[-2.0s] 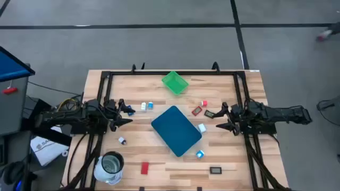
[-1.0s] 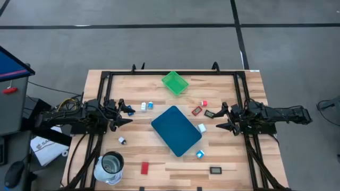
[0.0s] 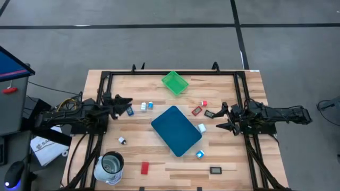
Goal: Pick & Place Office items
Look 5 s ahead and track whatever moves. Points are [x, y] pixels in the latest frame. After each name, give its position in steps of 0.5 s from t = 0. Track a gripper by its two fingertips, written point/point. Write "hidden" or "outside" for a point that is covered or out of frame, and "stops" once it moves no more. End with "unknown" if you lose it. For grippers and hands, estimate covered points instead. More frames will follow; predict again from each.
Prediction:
robot's left gripper: [133, 99]/[132, 104] [130, 93]/[128, 93] [131, 93]/[127, 92] [139, 108]/[134, 107] [136, 108]/[126, 110] [130, 104]/[119, 114] [138, 94]/[138, 107] [147, 97]/[150, 110] [140, 95]/[142, 109] [139, 98]/[141, 112] [139, 98]/[141, 112]
robot's right gripper: [216, 125]/[212, 117] [216, 112]/[213, 106] [220, 98]/[217, 97] [232, 109]/[223, 110] [227, 111]/[216, 107] [217, 153]/[219, 145] [233, 181]/[234, 168] [222, 182]/[222, 170] [217, 177]/[216, 166] [218, 175]/[218, 164] [218, 174]/[218, 164]

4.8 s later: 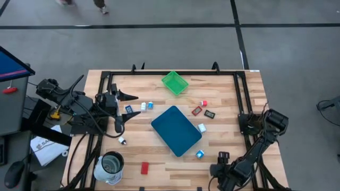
black digital timer: hidden hidden hidden [194, 138] [181, 98] [176, 80] [175, 83] stops
robot's left gripper: [139, 98]/[141, 112] [139, 99]/[141, 112] [151, 114]/[151, 127] [164, 117]/[165, 130] [139, 104]/[141, 116] [139, 104]/[142, 114] [141, 104]/[145, 113] stops
robot's right gripper: [218, 175]/[218, 164] [217, 173]/[217, 167] [214, 177]/[214, 172] [195, 144]/[196, 139] [182, 100]/[185, 98] [178, 85]/[181, 82] [178, 83]/[181, 80] [177, 84]/[181, 80] [182, 88]/[185, 83] [194, 104]/[197, 98] [211, 115]/[215, 109]

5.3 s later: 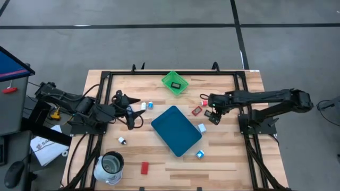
black digital timer: [209, 114] [209, 114] [209, 114] [209, 114] [210, 117] [200, 108] [187, 95] [181, 88] [178, 86] [176, 83] [176, 83]
robot's left gripper: [141, 100]/[146, 110] [142, 98]/[147, 107] [143, 98]/[147, 107] [143, 98]/[147, 107] [143, 98]/[147, 107] [142, 97]/[147, 107] [142, 94]/[147, 103] [141, 92]/[147, 100] stops
robot's right gripper: [212, 116]/[216, 110] [210, 118]/[213, 112] [209, 118]/[212, 113] [210, 116]/[212, 113] [210, 120]/[212, 116] [204, 126]/[206, 123] [186, 104]/[189, 102] [178, 82]/[180, 79] [175, 85]/[178, 82] [176, 83]/[179, 80] [178, 83]/[180, 80]

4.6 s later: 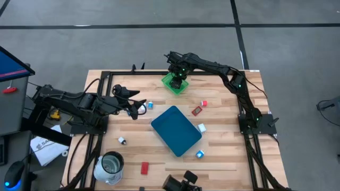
red digital timer: [197, 111] [197, 111] [197, 111] [197, 111] [197, 111] [197, 111] [197, 111] [197, 111] hidden [195, 108] [186, 90]
robot's right gripper: [177, 83]/[179, 80] [178, 84]/[180, 81] [176, 85]/[180, 80] [181, 86]/[184, 81] [194, 87]/[196, 81] [203, 104]/[204, 97] [199, 113]/[195, 107] [198, 115]/[194, 108] [198, 115]/[195, 111] [196, 111]/[194, 107] [181, 91]/[182, 87]

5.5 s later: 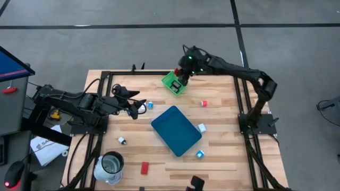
red digital timer: [178, 72] hidden hidden hidden hidden hidden hidden [175, 84] stops
robot's left gripper: [140, 92]/[147, 99] [141, 92]/[147, 99] [140, 92]/[147, 99] [140, 92]/[147, 99] [140, 92]/[146, 99] [140, 92]/[146, 100] [140, 92]/[146, 100] [139, 94]/[145, 101] [141, 106]/[145, 115] [146, 132]/[145, 143] [148, 151]/[143, 164]
robot's right gripper: [177, 75]/[179, 71] [172, 76]/[174, 73] [173, 80]/[176, 78] [175, 84]/[178, 81] [175, 84]/[178, 81] [174, 84]/[177, 81] [174, 84]/[177, 80] [175, 84]/[178, 79] [176, 84]/[178, 78] [179, 89]/[182, 82] [186, 97]/[190, 89]

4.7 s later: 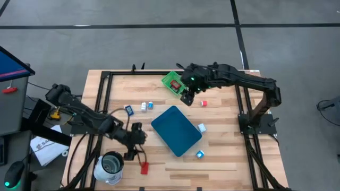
red rectangular case: [144, 168] hidden hidden hidden hidden hidden hidden [159, 142] [163, 109] [167, 76] [176, 76]
robot's left gripper: [146, 142]/[143, 153] [150, 152]/[146, 166] [151, 160]/[149, 175] [149, 161]/[147, 176] [146, 160]/[144, 175] [145, 161]/[144, 175] [147, 160]/[147, 171] [159, 134]/[163, 145] [164, 91]/[170, 100] [166, 75]/[171, 81] [176, 74]/[181, 80]
robot's right gripper: [181, 93]/[185, 86] [189, 99]/[193, 91] [198, 104]/[202, 95] [202, 108]/[206, 99] [202, 108]/[206, 99] [202, 108]/[206, 99] [202, 108]/[206, 99] [202, 109]/[207, 100] [205, 113]/[209, 104] [212, 103]/[218, 96] [220, 92]/[226, 86]

